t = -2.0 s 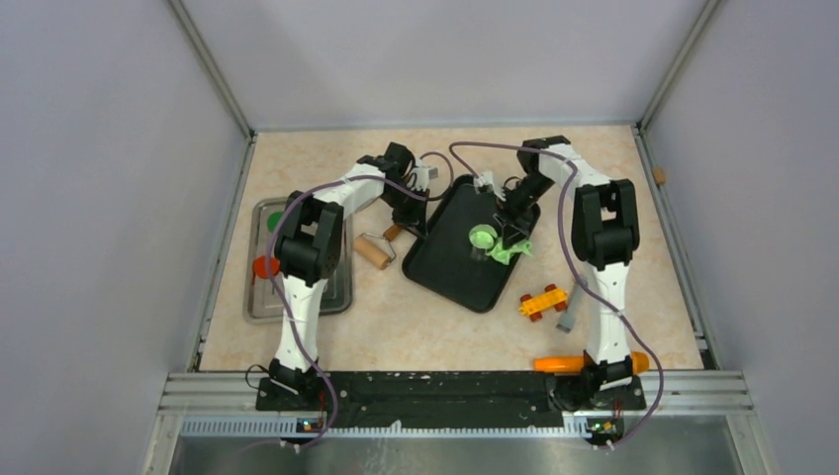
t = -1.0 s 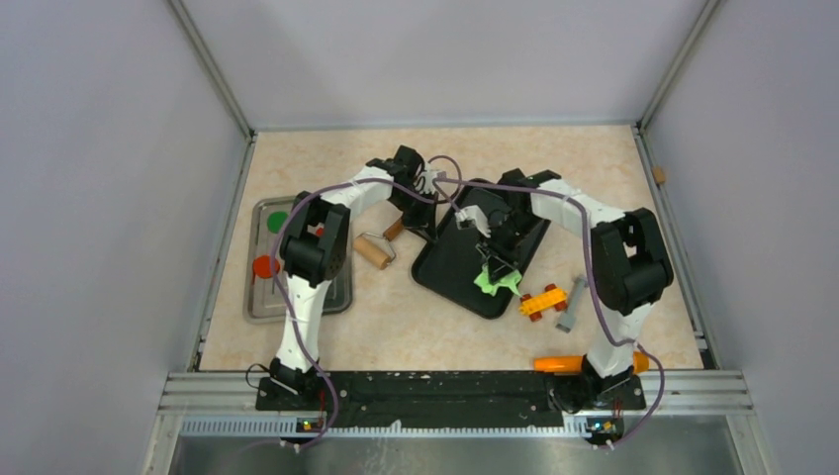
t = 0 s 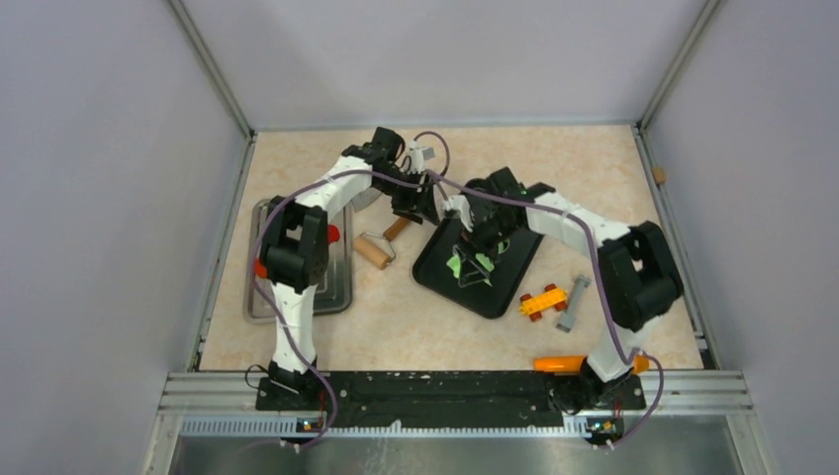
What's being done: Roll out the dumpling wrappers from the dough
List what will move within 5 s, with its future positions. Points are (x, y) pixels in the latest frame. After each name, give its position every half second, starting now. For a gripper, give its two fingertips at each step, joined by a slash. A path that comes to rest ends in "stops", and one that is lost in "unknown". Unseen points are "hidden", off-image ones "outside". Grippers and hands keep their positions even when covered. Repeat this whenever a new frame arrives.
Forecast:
green dough scrap: (465, 264) (450, 242) (443, 240) (446, 241) (454, 245) stops
metal ring cutter: (494, 243) (494, 243) (494, 243) (494, 243) (494, 243) (494, 243) (494, 243) (493, 233) (530, 212) (575, 230) (585, 243)
robot's left gripper: (424, 222)/(438, 222) (428, 241)/(442, 239) (440, 218)/(459, 223) (435, 229)/(456, 235) (424, 236)/(448, 242) (406, 212)/(431, 222) (404, 223)/(430, 233) (403, 220)/(429, 230) (397, 219)/(424, 228) (381, 214)/(410, 226) (369, 195)/(393, 213)
robot's right gripper: (459, 283)/(464, 259) (445, 267)/(449, 236) (437, 265)/(443, 234) (442, 263)/(451, 235) (454, 233)/(465, 205) (493, 228)/(510, 219) (502, 238)/(509, 234) (502, 227)/(502, 227) (543, 207)/(543, 207) (600, 233)/(600, 233) (592, 227)/(612, 229)

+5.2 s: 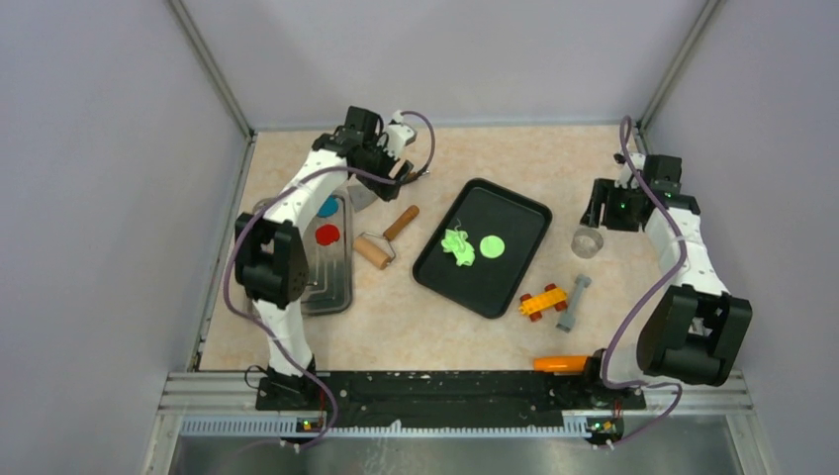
metal scraper with wooden handle: (388, 188) (388, 188) (388, 188) (387, 201) (413, 204) (412, 195) (411, 190) (411, 188) (411, 190) (408, 181) (418, 202)
robot's left gripper: (373, 178)/(395, 196) (387, 164)/(399, 186) (387, 187)/(390, 195) (383, 205)/(383, 205) (388, 196)/(389, 196) (409, 206)/(416, 220) (407, 180)/(423, 192) (409, 177)/(422, 186) (417, 190)/(418, 190) (407, 186)/(408, 186) (422, 202)/(423, 202)
robot's right gripper: (584, 222)/(605, 224) (573, 229)/(592, 230) (572, 236)/(591, 237) (542, 221)/(557, 221) (487, 211)/(503, 212) (460, 199)/(474, 203) (486, 206)/(503, 211) (496, 217)/(513, 222) (503, 217)/(521, 221) (502, 197)/(516, 191) (460, 203)/(463, 173)

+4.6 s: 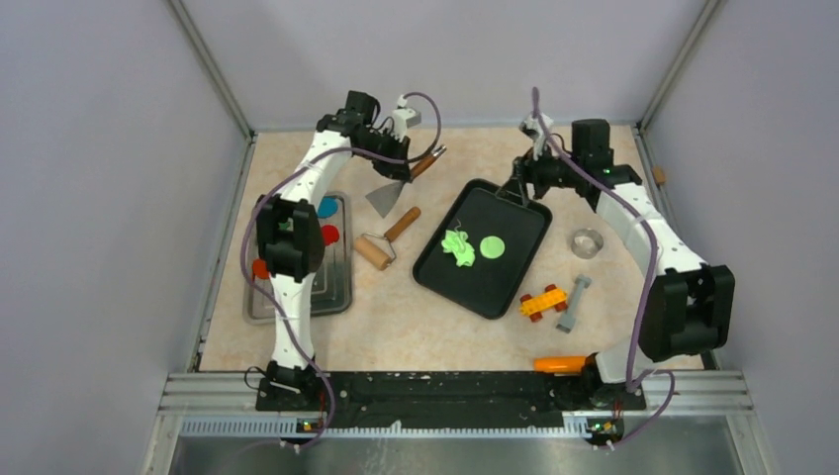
metal scraper with wooden handle: (406, 177) (422, 211) (418, 228) (424, 233) (446, 236) (461, 221) (459, 211) (464, 201) stops
robot's left gripper: (411, 179)/(411, 179) (423, 211)/(424, 211) (426, 226)/(426, 226) (424, 222)/(427, 224) (415, 193)/(424, 206) (424, 202)/(432, 206) (433, 205)/(433, 205) stops
robot's right gripper: (495, 193)/(508, 179) (461, 202)/(459, 171) (453, 227)/(441, 201) (445, 226)/(441, 217) (479, 249)/(480, 242) (479, 243)/(480, 239) (476, 233)/(478, 231) (489, 195)/(499, 206) (488, 192)/(493, 201) (482, 198)/(486, 204) (479, 202)/(481, 205)

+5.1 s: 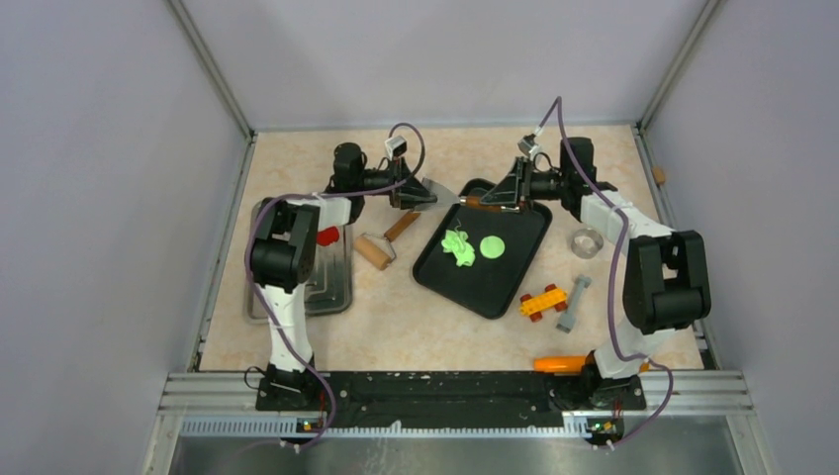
metal scraper with wooden handle: (468, 201) (530, 201) (550, 229) (551, 242) (552, 249) (550, 248) (547, 248) (545, 249) (544, 249) (546, 246) (561, 217)
robot's left gripper: (436, 200)/(436, 196) (425, 212)/(433, 203) (441, 201)/(457, 203) (446, 213)/(446, 213) (444, 214)/(444, 214) (445, 215)/(445, 215) (445, 215)/(445, 215) (445, 215)/(445, 215) (445, 216)/(445, 216) (445, 216)/(445, 216) (427, 219)/(441, 221)
robot's right gripper: (479, 202)/(481, 206) (541, 203)/(543, 207) (560, 230)/(564, 233) (562, 245)/(565, 248) (562, 247)/(566, 250) (560, 249)/(564, 253) (559, 247)/(563, 251) (556, 252)/(559, 256) (555, 253)/(558, 257) (558, 247)/(561, 251) (571, 221)/(574, 223)

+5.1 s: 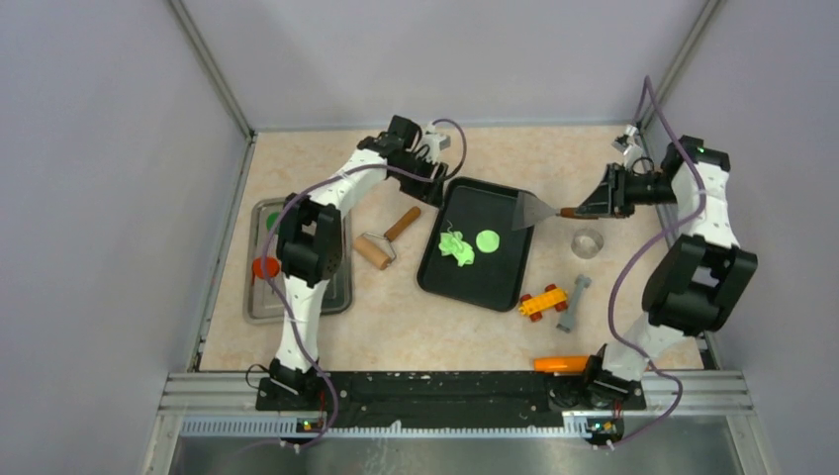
black tray: (477, 244) (477, 244) (477, 244) (456, 256) (455, 262) (462, 254) (467, 241) stops
green dough scrap: (456, 247) (456, 247) (455, 247) (434, 268) (432, 275) (450, 270) (470, 260) stops
light green dough disc: (488, 240) (488, 240) (487, 240) (460, 250) (457, 255) (464, 246) (467, 232) (464, 235) stops
metal scraper with wooden handle: (564, 211) (568, 225) (569, 229) (572, 227) (571, 229) (560, 235) (549, 235) (545, 226) (539, 229) (533, 232) (529, 233)
wooden roller: (387, 239) (387, 239) (387, 239) (377, 250) (373, 272) (371, 286) stops
orange toy car: (543, 302) (543, 302) (543, 302) (543, 302) (543, 302) (562, 297) (591, 291) stops
grey toy wrench: (573, 303) (573, 303) (573, 303) (573, 303) (573, 303) (587, 309) (608, 317) stops
robot's left gripper: (427, 199)/(442, 206) (457, 167)/(464, 194) (449, 170)/(458, 191) (402, 205)/(405, 205) (409, 193)/(422, 202) (422, 212)/(423, 213) (399, 229)/(399, 229) (400, 230)/(400, 230) (406, 230)/(406, 230) stops
robot's right gripper: (576, 214)/(580, 215) (582, 226)/(587, 227) (582, 233)/(587, 233) (583, 228)/(589, 229) (582, 228)/(587, 230) (576, 237)/(581, 239) (557, 237)/(561, 240) (551, 227)/(554, 230) (545, 228)/(548, 231) (539, 229)/(542, 232) (537, 234)/(539, 237)

